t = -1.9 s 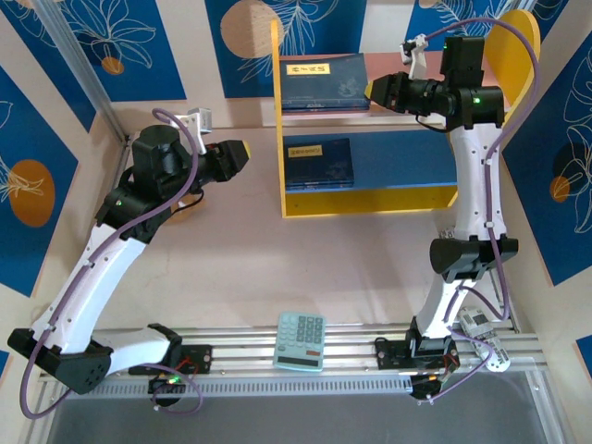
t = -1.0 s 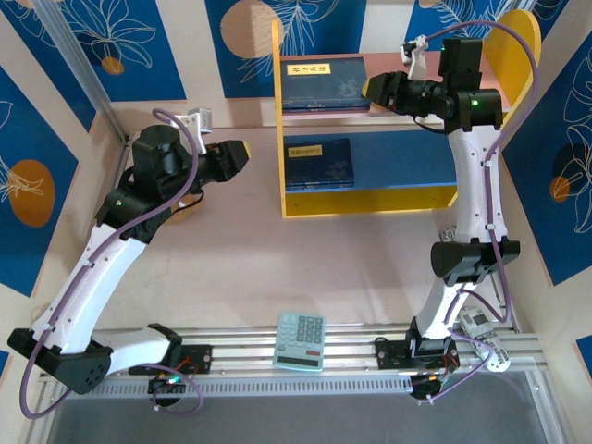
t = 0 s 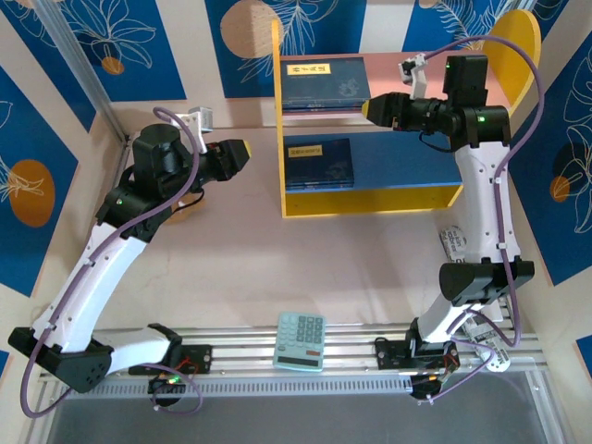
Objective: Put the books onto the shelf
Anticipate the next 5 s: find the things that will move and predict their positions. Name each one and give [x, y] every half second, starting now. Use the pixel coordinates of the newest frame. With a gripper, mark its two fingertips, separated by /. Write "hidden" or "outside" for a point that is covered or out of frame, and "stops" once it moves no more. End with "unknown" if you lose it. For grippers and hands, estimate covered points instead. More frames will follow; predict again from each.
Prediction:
robot's right gripper: [363, 110]/[373, 111] [360, 112]/[371, 113] [358, 110]/[370, 112] [362, 110]/[375, 111] [348, 117]/[362, 116] [316, 118]/[330, 115] [300, 116]/[314, 113] [296, 114]/[310, 111] [297, 112]/[311, 108] [299, 109]/[313, 106] [303, 108]/[318, 105]

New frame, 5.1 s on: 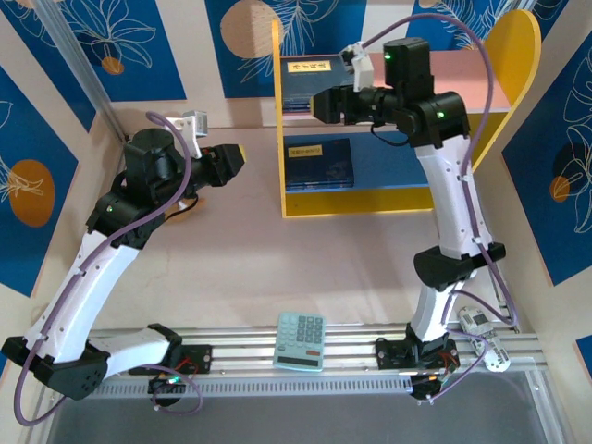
robot's left gripper: [233, 151]/[243, 150] [233, 151]/[243, 150] [231, 151]/[242, 150] [230, 151]/[241, 149] [230, 151]/[241, 149] [230, 147]/[242, 146] [232, 151]/[251, 153] [218, 137]/[255, 144] [181, 194]/[218, 197] [167, 216]/[201, 216] [170, 219]/[201, 218]
robot's right gripper: [312, 104]/[327, 101] [361, 91]/[379, 92] [358, 94]/[375, 95] [356, 95]/[373, 96] [357, 95]/[374, 96] [372, 112]/[389, 113] [366, 164]/[386, 162] [362, 178]/[393, 174] [386, 199]/[419, 202] [389, 203]/[418, 206] [377, 212]/[403, 211]

